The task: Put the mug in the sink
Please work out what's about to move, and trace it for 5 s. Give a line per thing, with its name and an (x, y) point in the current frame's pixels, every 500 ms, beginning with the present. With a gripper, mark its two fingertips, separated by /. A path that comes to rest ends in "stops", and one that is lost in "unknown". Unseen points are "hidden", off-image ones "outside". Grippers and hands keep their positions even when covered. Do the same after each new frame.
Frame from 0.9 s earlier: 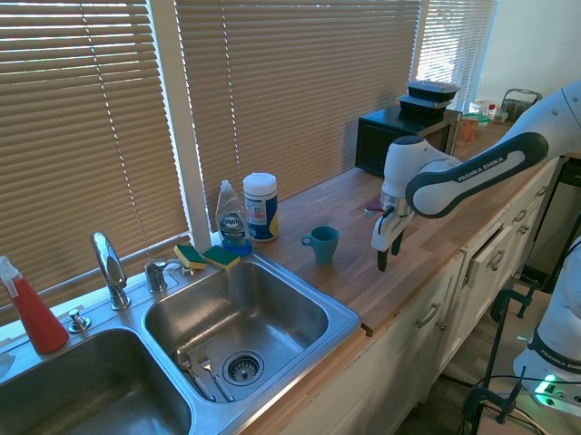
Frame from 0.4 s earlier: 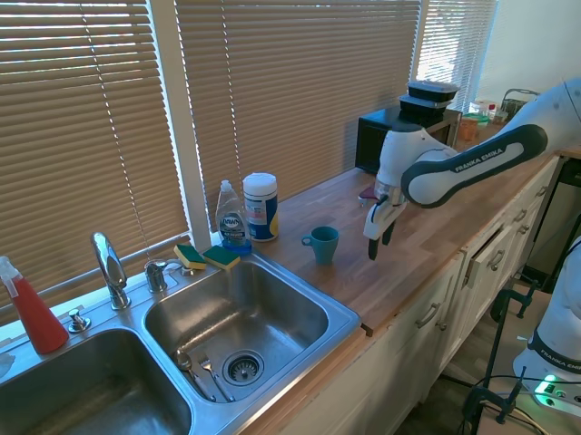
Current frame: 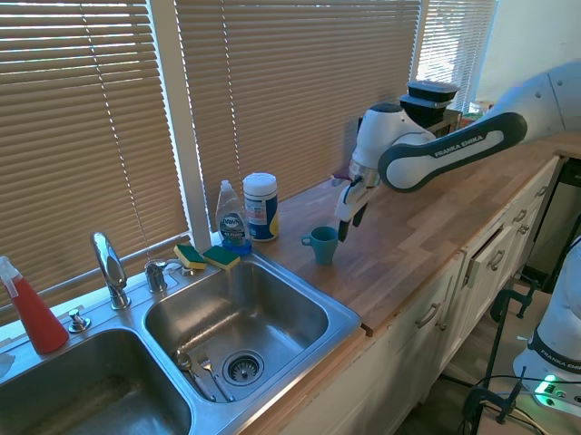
teal mug: (323, 245) (323, 245) (323, 245) (324, 245) (324, 245) (322, 238) (302, 262) (274, 301) (258, 332) (259, 342) (259, 342)
gripper: (355, 228)/(342, 242) (325, 239)/(311, 253) (324, 252)/(310, 266) (323, 254)/(311, 266) (320, 257)/(315, 262) (315, 253)/(315, 253) (288, 253)/(288, 254) (254, 314)/(253, 314) (252, 348)/(252, 348) (252, 352)/(252, 352) (249, 337)/(242, 345)

